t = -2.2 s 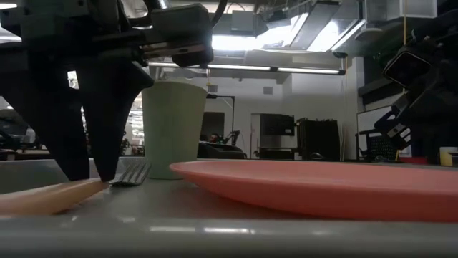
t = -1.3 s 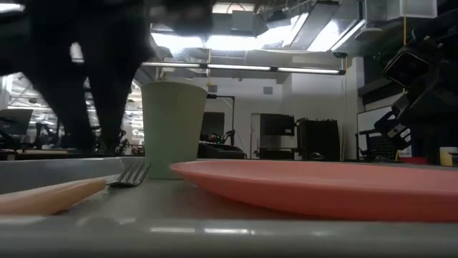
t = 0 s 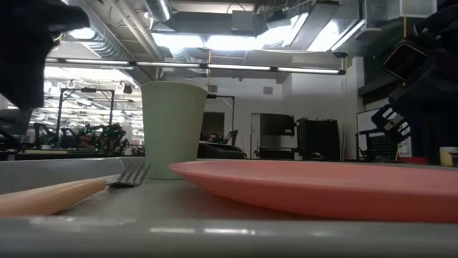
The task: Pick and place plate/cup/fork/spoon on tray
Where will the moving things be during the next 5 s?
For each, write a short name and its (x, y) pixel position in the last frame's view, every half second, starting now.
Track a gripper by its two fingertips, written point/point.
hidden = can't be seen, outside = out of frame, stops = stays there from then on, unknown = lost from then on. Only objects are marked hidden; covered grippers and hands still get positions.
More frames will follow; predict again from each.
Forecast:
robot's left gripper: (30, 109)/(38, 109) (48, 131)/(57, 130) (56, 135)/(64, 134) (63, 141)/(71, 140) (55, 163)/(64, 163) (39, 179)/(48, 179) (30, 183)/(31, 183) outside outside outside (405, 35)/(405, 35)
robot's right gripper: (400, 107)/(389, 117) (400, 107)/(389, 117) (401, 108)/(389, 118) (401, 109)/(390, 119) (403, 114)/(392, 125) (402, 114)/(392, 124) (402, 113)/(392, 124) (407, 111)/(397, 123) (434, 101)/(421, 115) outside outside

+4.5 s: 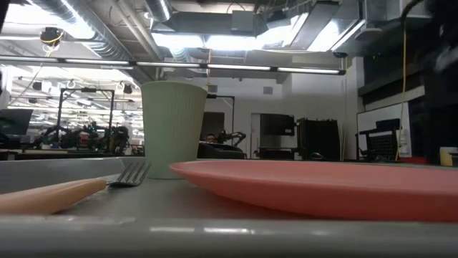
metal spoon with pink handle: hidden hidden hidden (348, 126) (350, 149) (351, 171) (351, 176) stops
robot's left gripper: outside (405, 35)/(405, 35) (388, 73)/(388, 73) (333, 131)/(333, 131) (335, 166)/(342, 162) (376, 92)/(384, 85) outside (137, 19)/(136, 17) (105, 57)/(103, 55) (111, 62)/(109, 60) (112, 62)/(109, 60)

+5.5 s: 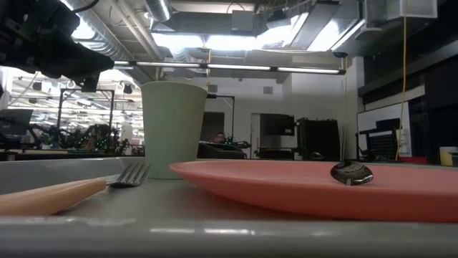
metal spoon with pink handle: (351, 176) (351, 176) (351, 176) (351, 176) (351, 176) (351, 176) (352, 176) (352, 176) (336, 176) (351, 66) (397, 75)
robot's right gripper: outside outside outside (212, 92)/(234, 97) (304, 156)/(326, 155) (321, 169)/(343, 167) (337, 184)/(359, 182) (326, 208)/(349, 208) (329, 204)/(331, 204) (308, 109)/(308, 109) (384, 86)/(384, 86)

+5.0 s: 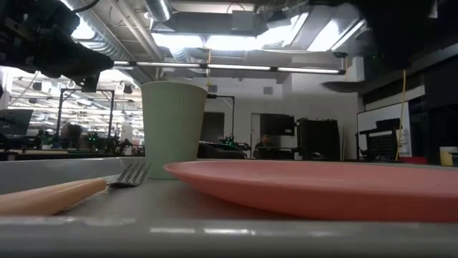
metal spoon with pink handle: (397, 75) (421, 117) (445, 159) (441, 170) stops
robot's right gripper: (384, 86)/(384, 86) outside outside outside outside outside (337, 73)/(336, 75) (301, 60)/(297, 65) (344, 68)/(339, 72) (359, 88)/(355, 90) (366, 75)/(362, 77)

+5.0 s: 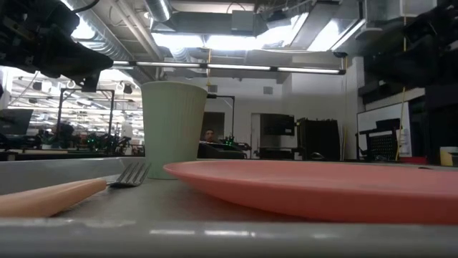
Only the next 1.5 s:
robot's right gripper: (366, 75)/(362, 77) (373, 63)/(369, 66) stops

